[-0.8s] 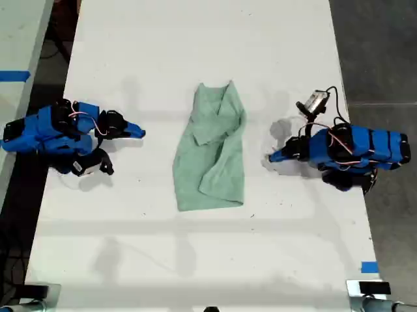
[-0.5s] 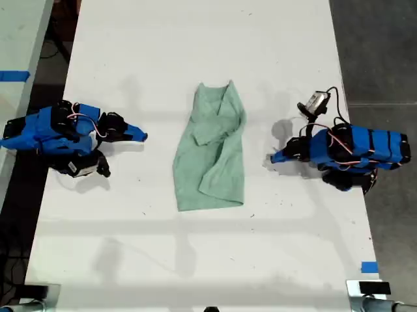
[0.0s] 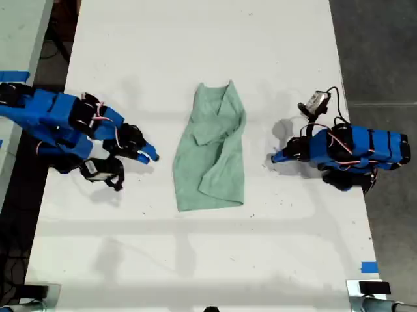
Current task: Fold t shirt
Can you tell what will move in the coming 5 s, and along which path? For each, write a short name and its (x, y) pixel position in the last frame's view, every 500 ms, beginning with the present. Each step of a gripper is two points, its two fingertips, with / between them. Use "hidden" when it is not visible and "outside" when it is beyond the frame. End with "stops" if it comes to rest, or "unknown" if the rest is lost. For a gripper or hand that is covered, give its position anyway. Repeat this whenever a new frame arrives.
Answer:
robot's left gripper: (151, 159)/(153, 158) (173, 174)/(184, 174) (180, 175)/(180, 175) (181, 171)/(181, 171) (216, 172)/(217, 172) (225, 171)/(228, 171) (180, 135)/(180, 135) (149, 144)/(149, 144) stops

